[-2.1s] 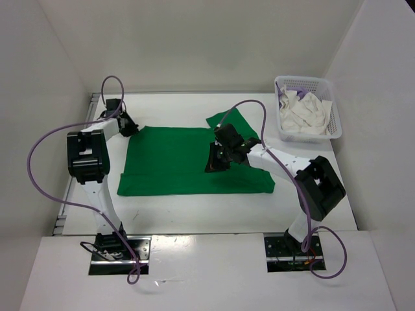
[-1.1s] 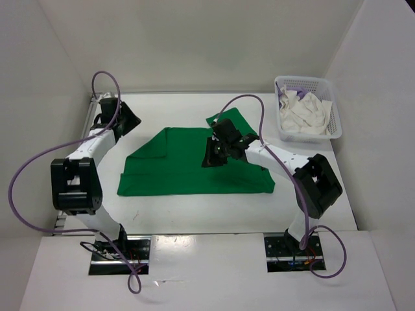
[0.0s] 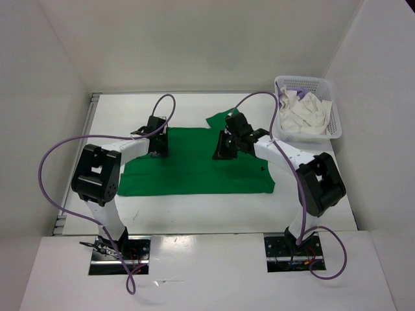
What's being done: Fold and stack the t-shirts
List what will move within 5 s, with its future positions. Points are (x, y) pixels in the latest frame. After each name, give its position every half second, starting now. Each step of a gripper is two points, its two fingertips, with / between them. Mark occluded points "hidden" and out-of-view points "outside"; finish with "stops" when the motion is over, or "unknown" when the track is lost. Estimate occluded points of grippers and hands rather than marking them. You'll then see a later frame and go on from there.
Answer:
green t-shirt: (200, 159) (200, 159) (200, 159) (199, 159) (198, 158) (198, 158) (198, 158) (198, 158) (197, 161) (196, 167) (196, 170)
robot's left gripper: (161, 155)/(166, 154) (163, 154)/(164, 154) (164, 144)/(164, 144) (151, 130)/(151, 130) (144, 131)/(144, 131) (141, 128)/(141, 128) (141, 124)/(141, 124) (137, 132)/(137, 132) (129, 133)/(129, 133) (127, 141)/(127, 141) (120, 159)/(128, 156)
robot's right gripper: (213, 158)/(214, 158) (214, 157)/(214, 158) (218, 133)/(221, 134) (230, 112)/(237, 114) (229, 104)/(237, 106) (233, 109)/(239, 110) (235, 109)/(235, 109) (239, 114)/(239, 114) (252, 138)/(252, 138) (260, 153)/(260, 153) (261, 169)/(261, 170)

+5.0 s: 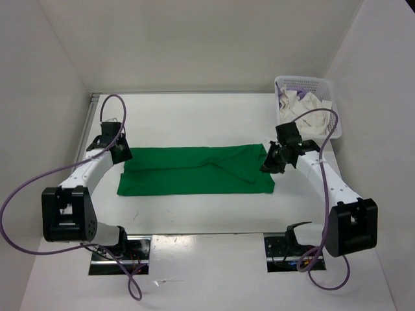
robot's left gripper: (119, 159)/(127, 156) (127, 151)/(134, 148) (139, 156)/(146, 153) (141, 159)/(147, 156) (141, 158)/(147, 155) (141, 157)/(147, 154) (141, 156)/(147, 153) (141, 156)/(147, 153) (141, 156)/(147, 153) (141, 156)/(147, 153) (145, 153)/(152, 150)
robot's right gripper: (261, 170)/(262, 170) (246, 164)/(246, 164) (225, 153)/(230, 154) (223, 157)/(223, 157) (216, 173)/(218, 173) (223, 147)/(226, 147) (223, 153)/(227, 153) (224, 155)/(224, 155) (217, 167)/(217, 167) (217, 166)/(219, 166) (233, 185)/(233, 185)

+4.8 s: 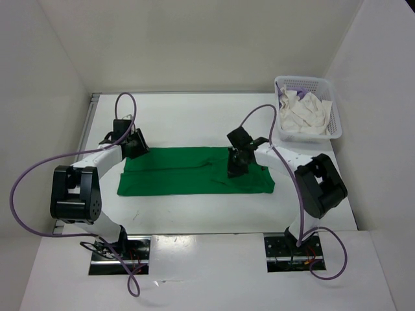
green t-shirt: (196, 170) (196, 170) (196, 170) (183, 159) (175, 150) (176, 147) (176, 147) (181, 152) (198, 170) (201, 170) (200, 164)
robot's left gripper: (143, 153)/(149, 150) (140, 159)/(146, 155) (153, 141)/(157, 139) (159, 150)/(163, 149) (160, 154)/(163, 153) (159, 144)/(159, 144) (160, 143)/(161, 143) (164, 145)/(165, 145) (173, 137)/(184, 135) (190, 126)/(201, 125) (207, 116)/(207, 116)
robot's right gripper: (229, 176)/(229, 176) (232, 182)/(233, 182) (230, 162)/(230, 162) (210, 136)/(210, 136) (196, 107)/(197, 108) (181, 147)/(189, 148) (180, 170)/(188, 173) (180, 166)/(180, 166) (219, 185)/(219, 185) (227, 176)/(232, 177) (227, 176)/(233, 178)

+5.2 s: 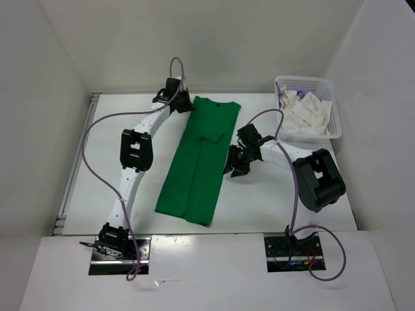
green t-shirt: (198, 161) (192, 157) (192, 157) (192, 157) (192, 157) (193, 157) (196, 159) (196, 160) (197, 160) (198, 149) (198, 139)
robot's left gripper: (194, 109)/(194, 109) (157, 134)/(171, 126) (156, 181)/(159, 179) (159, 203)/(168, 197) (162, 211)/(169, 207) (159, 215)/(169, 209) (165, 214)/(169, 211) (166, 218)/(175, 213) (171, 218)/(171, 218) (176, 192)/(176, 192) (171, 151)/(171, 151)
robot's right gripper: (224, 173)/(231, 175) (221, 178)/(229, 180) (216, 211)/(218, 212) (208, 212)/(218, 214) (213, 215)/(221, 217) (217, 216)/(217, 216) (223, 218)/(223, 218) (225, 218)/(225, 218) (225, 219)/(225, 219) (226, 184)/(226, 184) (226, 147)/(226, 147)

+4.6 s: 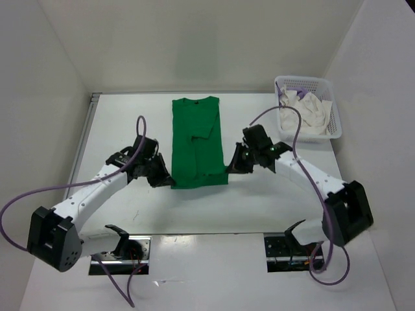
green t-shirt: (198, 144) (198, 137) (198, 135) (198, 135) (198, 135) (198, 142) (198, 143) (198, 143) (198, 148) (196, 148) (197, 139)
robot's left gripper: (174, 183)/(174, 183) (171, 144)/(171, 144) (171, 137)/(175, 135) (189, 142)/(194, 139) (184, 169)/(189, 166) (172, 174)/(181, 169) (167, 184)/(176, 178) (175, 179)/(176, 177) (172, 183)/(172, 183) (168, 145)/(168, 145) (172, 124)/(172, 124)
robot's right gripper: (227, 172)/(227, 172) (226, 142)/(226, 142) (222, 137)/(223, 137) (220, 130)/(220, 130) (221, 162)/(221, 162) (222, 169)/(224, 169) (225, 177)/(232, 179) (225, 179)/(226, 179) (228, 184)/(228, 184) (226, 141)/(226, 141) (222, 121)/(222, 121)

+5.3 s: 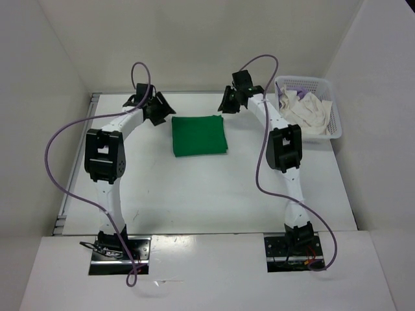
green t-shirt: (200, 135) (200, 135) (198, 132) (177, 115) (116, 115) stops
robot's left gripper: (165, 120)/(175, 112) (167, 133)/(178, 127) (184, 136)/(185, 136) (159, 100)/(159, 100) (99, 132)/(107, 119) (110, 120)/(113, 116) (205, 177)/(205, 177) (199, 169)/(207, 165) (191, 163)/(196, 161) (185, 168)/(198, 162) (184, 171)/(197, 165)
robot's right gripper: (219, 111)/(222, 112) (230, 128)/(230, 128) (237, 149)/(241, 151) (237, 149)/(241, 151) (236, 151)/(241, 153) (238, 153)/(240, 154) (227, 152)/(227, 152) (205, 165)/(208, 167) (256, 108)/(258, 109) (291, 92)/(300, 100) (290, 96)/(290, 96)

